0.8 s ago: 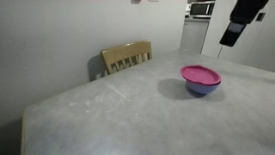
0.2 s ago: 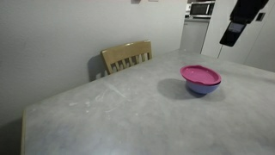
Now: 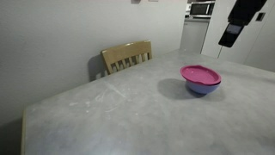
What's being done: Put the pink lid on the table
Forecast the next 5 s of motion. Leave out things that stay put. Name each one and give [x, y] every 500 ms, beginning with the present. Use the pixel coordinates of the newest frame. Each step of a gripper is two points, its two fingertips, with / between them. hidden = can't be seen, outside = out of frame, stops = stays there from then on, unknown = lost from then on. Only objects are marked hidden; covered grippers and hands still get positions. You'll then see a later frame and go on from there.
gripper: [232, 32]/[225, 42] [220, 42]/[209, 47] [217, 65]/[205, 71] [212, 73]/[199, 78] [214, 67]/[204, 76] [207, 64]/[200, 75] [200, 71]/[197, 83] [199, 72]/[196, 85] [198, 71]/[195, 85] [199, 75]/[196, 89] [196, 79]/[195, 86]

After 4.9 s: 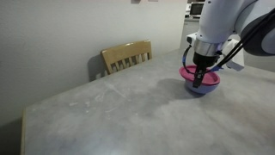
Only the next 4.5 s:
pink lid: [199, 75] [200, 74] [200, 72] [198, 68] [186, 64] [171, 69] [161, 79] [156, 88] stops
gripper: [197, 79]/[195, 87] [194, 79]/[194, 82] [194, 79]/[194, 80] [195, 74]/[195, 75] [181, 68]/[181, 70] [165, 73]/[165, 74] [156, 88]/[156, 90] [150, 96]/[150, 98] [148, 88]/[145, 97] [151, 66]/[146, 80]

